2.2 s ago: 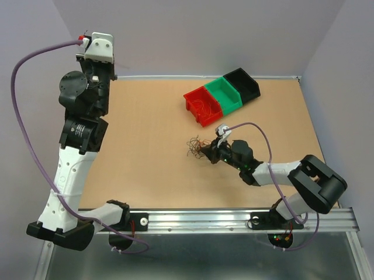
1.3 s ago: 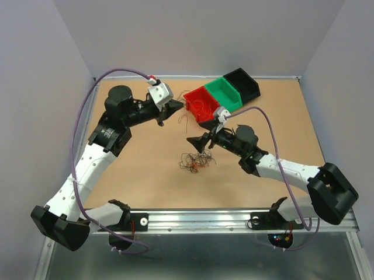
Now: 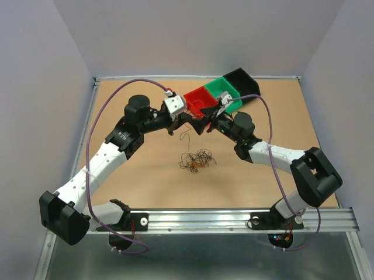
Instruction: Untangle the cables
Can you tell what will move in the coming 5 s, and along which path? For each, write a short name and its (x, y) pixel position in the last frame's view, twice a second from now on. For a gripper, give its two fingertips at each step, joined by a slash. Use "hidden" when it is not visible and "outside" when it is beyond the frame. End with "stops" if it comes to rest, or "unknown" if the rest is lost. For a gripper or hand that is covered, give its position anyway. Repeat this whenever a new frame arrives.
joined red, green and black bins: (222, 97) (222, 97) (222, 97) (222, 97) (222, 97) (222, 97) (222, 97) (219, 99) (213, 105) stops
thin black cable: (187, 129) (191, 127) (192, 127) (207, 115) (221, 81) (223, 87) (225, 93) (221, 100) (214, 106) (211, 108) (209, 107)
thin orange cable: (202, 107) (202, 107) (202, 107) (202, 107) (202, 107) (202, 107) (202, 107) (198, 108) (189, 113) (186, 115) (186, 115)
robot's left gripper: (192, 118)/(192, 118) (194, 120)/(194, 120) (190, 117)/(190, 117) (181, 105)/(190, 121) (177, 108)/(187, 121) (177, 103)/(189, 113) (177, 106)/(188, 116) (175, 106)/(187, 116) (174, 106)/(185, 116) (171, 104)/(184, 115) (171, 104)/(183, 114)
robot's right gripper: (187, 120)/(198, 110) (180, 131)/(184, 123) (184, 119)/(184, 119) (213, 95)/(213, 95) (223, 66)/(223, 66) (225, 73)/(225, 73) (223, 83)/(223, 83) (212, 98)/(212, 98) (204, 112)/(204, 112) (206, 104)/(206, 104) (208, 97)/(208, 97)

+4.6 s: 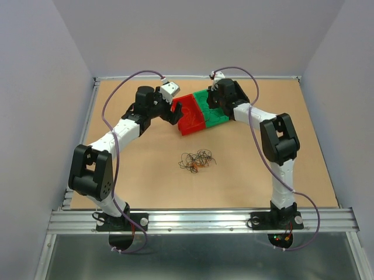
tangle of dark and orange cables: (197, 161) (197, 161) (197, 161) (197, 161) (197, 161) (197, 161) (197, 161) (200, 156) (201, 153) (200, 152) (210, 151)
thin grey cable: (197, 160) (197, 160) (197, 160) (197, 160) (197, 160) (197, 160) (197, 160) (199, 154) (200, 150) (197, 144) (176, 124)
thin grey cable: (196, 162) (196, 162) (196, 162) (196, 162) (196, 162) (196, 162) (196, 162) (198, 157) (199, 154) (190, 163) (202, 157)
robot's left gripper: (171, 104)/(184, 115) (171, 104)/(183, 114) (170, 105)/(183, 115) (177, 110)/(187, 123) (196, 131)/(201, 145) (200, 140)/(203, 151) (203, 151)/(204, 152) (205, 146)/(205, 146) (205, 143)/(205, 143) (196, 132)/(196, 132) (148, 98)/(148, 98)
robot's right gripper: (206, 101)/(206, 101) (209, 97)/(209, 97) (210, 96)/(218, 94) (205, 145)/(214, 141) (219, 139)/(233, 137) (223, 137)/(237, 136) (225, 139)/(238, 137) (213, 149)/(225, 140) (199, 153)/(206, 143) (196, 150)/(196, 150) (211, 149)/(212, 148)

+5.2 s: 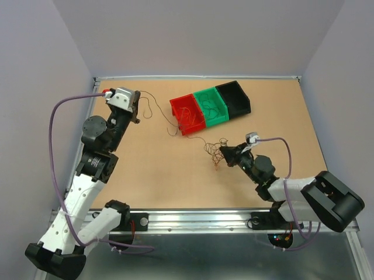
tangle of dark and orange cables: (216, 152) (225, 150) (223, 158) (208, 166) stops
thin grey cable: (163, 114) (151, 111) (148, 110) (171, 132) (181, 146) (183, 148) (185, 150) (190, 143) (199, 128) (224, 100) (233, 99)
thin grey cable: (214, 151) (218, 152) (210, 163) (196, 172) stops
robot's left gripper: (139, 92)/(139, 92) (112, 87)/(112, 87) (137, 93)/(137, 93) (165, 114)/(165, 114) (184, 129)/(184, 129) (186, 131)/(186, 131) (188, 134)/(188, 134) (188, 134)/(188, 134) (176, 117)/(185, 137) (177, 119)/(187, 137) (181, 122)/(188, 140)
robot's right gripper: (220, 146)/(220, 146) (254, 135)/(254, 135) (226, 148)/(233, 144) (201, 156)/(209, 143) (187, 150)/(191, 134) (183, 156)/(184, 140) (183, 155)/(182, 137) (183, 146)/(183, 146) (189, 131)/(189, 131) (224, 87)/(224, 87) (234, 90)/(234, 90)

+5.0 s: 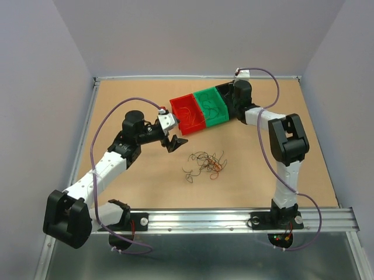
robot's left gripper: (181, 122)/(188, 140) (181, 122)/(188, 141) (181, 123)/(188, 141) (185, 125)/(192, 143) (184, 125)/(191, 143) (184, 125)/(191, 143) (184, 125)/(191, 142) (184, 126)/(191, 143) (186, 126)/(193, 144) (186, 128)/(194, 145) (195, 138)/(200, 154)
robot's right gripper: (234, 90)/(234, 90) (231, 98)/(232, 98) (231, 87)/(242, 88) (232, 92)/(246, 93) (240, 87)/(253, 92) (243, 85)/(243, 85) (239, 87)/(239, 87) (232, 93)/(232, 93) (227, 90)/(239, 91) (227, 90)/(236, 91) (216, 119)/(227, 118)

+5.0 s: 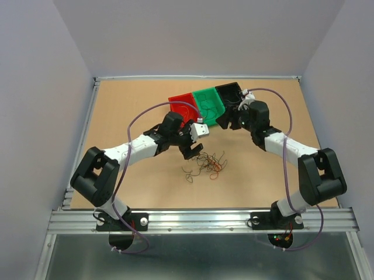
thin grey cable: (195, 171) (195, 171) (195, 171) (195, 171) (195, 171) (196, 168) (196, 149) (168, 109) (153, 110) (173, 119) (182, 122)
robot's left gripper: (195, 138)/(200, 154) (189, 132)/(195, 149) (191, 155)/(191, 173) (192, 168)/(190, 185) (190, 168)/(190, 181) (193, 169)/(193, 169) (184, 137)/(184, 137) (148, 78)/(148, 78) (149, 77)/(149, 77) (160, 88)/(160, 88) (182, 105)/(182, 105)
robot's right gripper: (216, 119)/(227, 118) (203, 151)/(215, 147) (203, 159)/(208, 157) (205, 157)/(209, 156) (205, 156)/(209, 154) (210, 152)/(210, 152) (213, 151)/(213, 151) (208, 155)/(208, 155) (200, 157)/(208, 152) (191, 153)/(199, 140) (180, 142)/(184, 123)

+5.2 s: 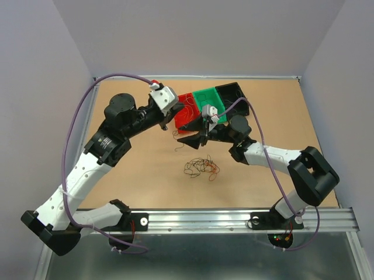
thin grey cable: (182, 122) (191, 125) (198, 127) (201, 121) (204, 126) (204, 134) (204, 138) (206, 131) (218, 111) (232, 88) (234, 83)
robot's left gripper: (185, 105)/(185, 105) (177, 96)/(177, 96) (189, 109)/(189, 109) (194, 117)/(194, 117) (195, 128)/(195, 128) (194, 131)/(194, 131) (195, 132)/(195, 132) (194, 130)/(196, 134) (183, 110)/(192, 125) (184, 113)/(193, 128) (185, 113)/(193, 128)
robot's right gripper: (177, 138)/(178, 128) (180, 135)/(180, 135) (197, 117)/(197, 117) (199, 98)/(199, 98) (200, 118)/(201, 117) (198, 128)/(200, 123) (197, 131)/(200, 125) (198, 128)/(198, 128) (220, 94)/(220, 94) (235, 73)/(235, 73) (238, 70)/(238, 70)

